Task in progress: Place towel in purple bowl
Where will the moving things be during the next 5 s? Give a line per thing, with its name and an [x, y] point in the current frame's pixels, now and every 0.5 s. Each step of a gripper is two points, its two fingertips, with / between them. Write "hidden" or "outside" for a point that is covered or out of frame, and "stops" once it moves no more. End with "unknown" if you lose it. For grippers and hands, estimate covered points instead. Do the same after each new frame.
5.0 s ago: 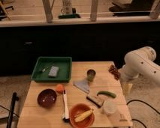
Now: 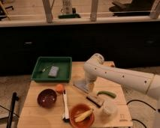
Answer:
robot's right gripper: [90, 92]/[87, 76] [89, 90]/[85, 75] [87, 89]/[83, 74] [84, 88]/[80, 73] [81, 87]/[78, 72] [81, 87]/[79, 72] [82, 87]/[79, 73] [82, 87]/[79, 74] [82, 88]/[78, 75] [84, 90]/[80, 77] [84, 90]/[82, 82]

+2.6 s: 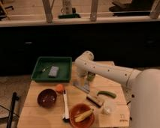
gray towel: [83, 85] [83, 85] [83, 85] [83, 85] [83, 85] [82, 86] [78, 86] [75, 87] [71, 88] [67, 89] [64, 89]
robot's right gripper: [81, 87]/[78, 73] [82, 87]/[79, 74] [82, 88]/[79, 74] [82, 89]/[79, 76] [84, 90]/[81, 78] [84, 90]/[82, 83] [83, 86]/[83, 85] [82, 85]/[82, 84] [82, 82]/[81, 81] [76, 83]/[76, 82] [71, 85]/[71, 84]

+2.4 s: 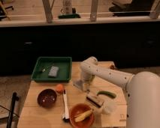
gray towel: [83, 85] [79, 86] [75, 87] [72, 88] [68, 89] [65, 89] [61, 90] [57, 91] [54, 92] [50, 92] [46, 93]
robot's right gripper: [84, 90]/[82, 82] [83, 86]/[83, 85] [82, 85]/[82, 85] [82, 82]/[82, 81] [77, 83]/[77, 82] [72, 84]/[72, 83] [67, 86]/[66, 85] [59, 88]/[59, 87] [53, 90]/[52, 89] [50, 93]/[50, 92] [49, 94]/[48, 94]

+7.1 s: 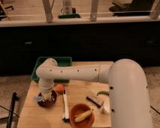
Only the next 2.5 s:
gray towel: [42, 98] [43, 99] [44, 99] [45, 101] stops
robot's right gripper: [45, 100]/[43, 98] [48, 104]/[40, 95] [51, 105]/[40, 93] [52, 104]/[39, 92] [53, 103]/[39, 93] [53, 103]/[38, 93]

